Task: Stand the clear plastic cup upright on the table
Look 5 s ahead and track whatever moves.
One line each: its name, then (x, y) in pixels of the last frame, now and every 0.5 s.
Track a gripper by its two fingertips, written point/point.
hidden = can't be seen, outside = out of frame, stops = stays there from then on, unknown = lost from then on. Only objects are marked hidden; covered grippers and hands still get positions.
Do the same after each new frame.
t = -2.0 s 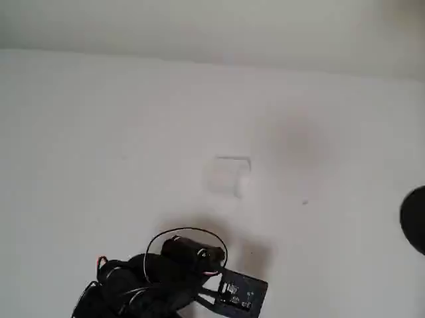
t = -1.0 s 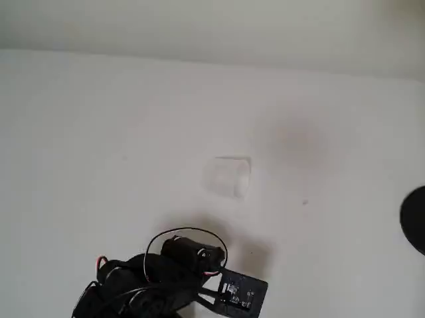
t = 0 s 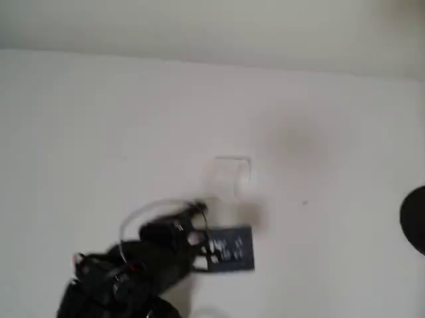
clear plastic cup: (227, 177) (227, 177) (227, 177) (224, 161) (219, 139) (226, 105) (228, 110) (216, 144) (217, 164) (230, 170) (233, 172)
gripper: (213, 228)/(212, 209) (186, 180)/(198, 122) (225, 195)/(249, 152) (232, 190)/(247, 162) (229, 162)/(238, 128) (232, 111)/(220, 71) (264, 94)/(232, 63) (235, 150)/(202, 133) (232, 159)/(199, 145) (245, 172)/(215, 160) (252, 170)/(217, 157)

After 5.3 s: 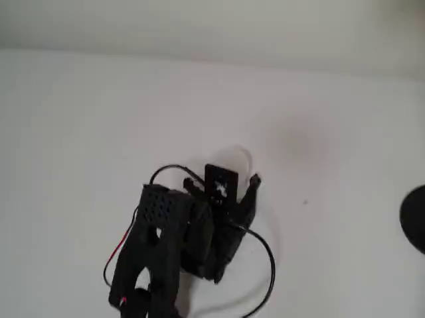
gripper: (249, 183)/(196, 162) (255, 179)/(198, 154) (259, 169)/(200, 136) (258, 167)/(205, 106) (236, 188)/(222, 139) (218, 227)/(218, 227) (217, 248)/(217, 248) (217, 253)/(217, 253) stops

